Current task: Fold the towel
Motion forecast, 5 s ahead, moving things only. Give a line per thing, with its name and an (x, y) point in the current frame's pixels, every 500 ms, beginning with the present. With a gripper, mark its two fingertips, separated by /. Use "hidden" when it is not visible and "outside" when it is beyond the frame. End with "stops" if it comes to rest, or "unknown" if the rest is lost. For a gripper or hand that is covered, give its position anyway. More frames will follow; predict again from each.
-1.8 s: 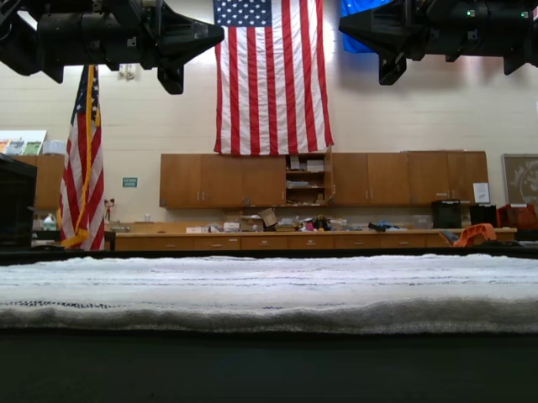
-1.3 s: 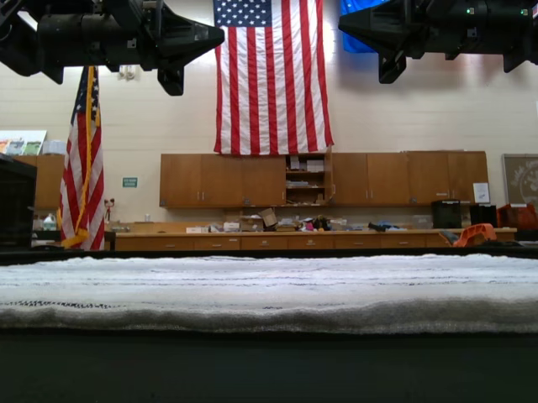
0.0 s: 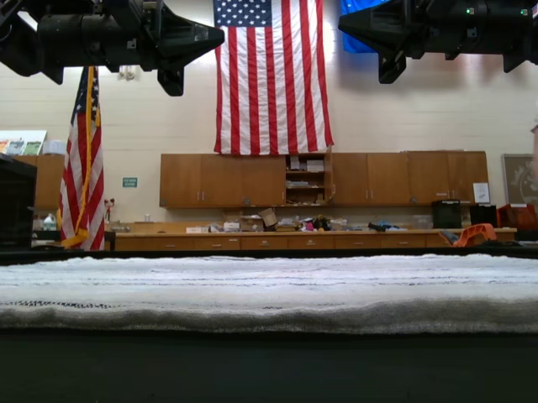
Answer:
left gripper: (224, 39)/(224, 33) (224, 39)/(224, 33) (224, 39)/(224, 33) (224, 39)/(224, 33) (223, 45)/(223, 39) (168, 149)/(171, 146) (110, 211)/(114, 210) (86, 235)/(99, 235) (78, 251)/(96, 252) (79, 260)/(98, 260) (80, 260)/(98, 261)
right gripper: (340, 20)/(338, 28) (340, 20)/(338, 28) (340, 20)/(338, 28) (340, 18)/(338, 26) (340, 16)/(339, 24) (340, 28)/(339, 36) (340, 38)/(339, 45) stops

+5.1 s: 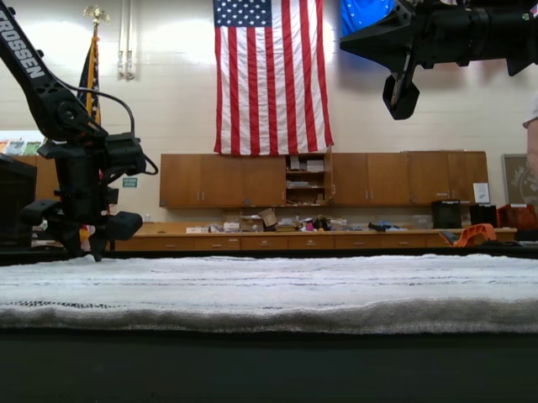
white striped towel: (269, 290) (269, 290) (267, 290) (263, 288) (258, 286) (255, 283) (249, 281) (246, 276) (247, 274) (245, 277) (244, 279)
left gripper: (80, 260)/(98, 261) (88, 259)/(92, 260) (99, 247)/(104, 247) (129, 217)/(133, 216) (180, 199)/(184, 198) (246, 189)/(250, 186) (314, 175)/(317, 172) (367, 166)/(370, 164) (363, 180)/(369, 176) (347, 181)/(362, 170) (272, 201)/(296, 194)
right gripper: (340, 39)/(340, 48) (340, 39)/(340, 48) (340, 39)/(340, 48) (340, 39)/(339, 47) (342, 32)/(341, 39) (346, 21)/(345, 27) (354, 9)/(353, 12) (360, 0)/(359, 0) (360, 0)/(359, 0) (360, 12)/(359, 13) (361, 74)/(361, 81)

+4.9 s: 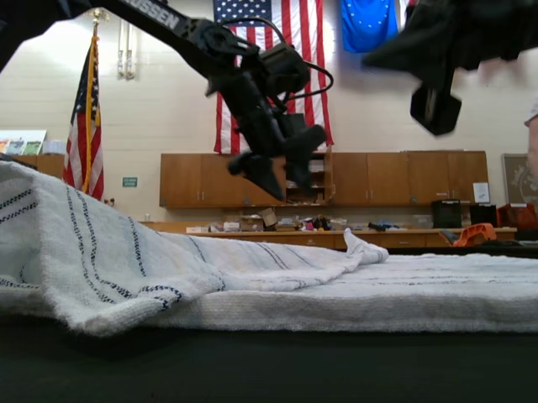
left gripper: (284, 201)/(308, 192) (223, 204)/(247, 203) (172, 209)/(196, 213) (167, 214)/(193, 217) (176, 212)/(203, 213) (178, 211)/(205, 212) (178, 211)/(205, 212) (178, 211)/(205, 212) (179, 211)/(205, 212) (181, 210)/(208, 211) (184, 209)/(211, 209)
right gripper: (363, 58)/(362, 65) (350, 139)/(357, 147) (341, 208)/(354, 217) (347, 221)/(358, 228) (346, 221)/(357, 227) (346, 220)/(357, 224) (342, 230)/(357, 234) (324, 236)/(337, 239) (325, 239)/(338, 242) (328, 241)/(340, 244) (333, 244)/(338, 246)

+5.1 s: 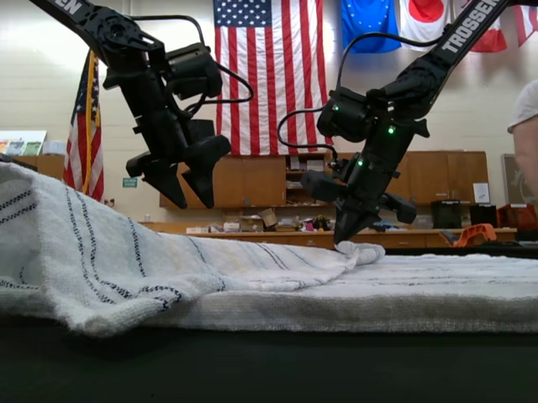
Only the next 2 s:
right gripper: (335, 245)/(338, 247) (346, 243)/(350, 243) (344, 227)/(350, 227) (340, 230)/(350, 231) (337, 234)/(350, 237)

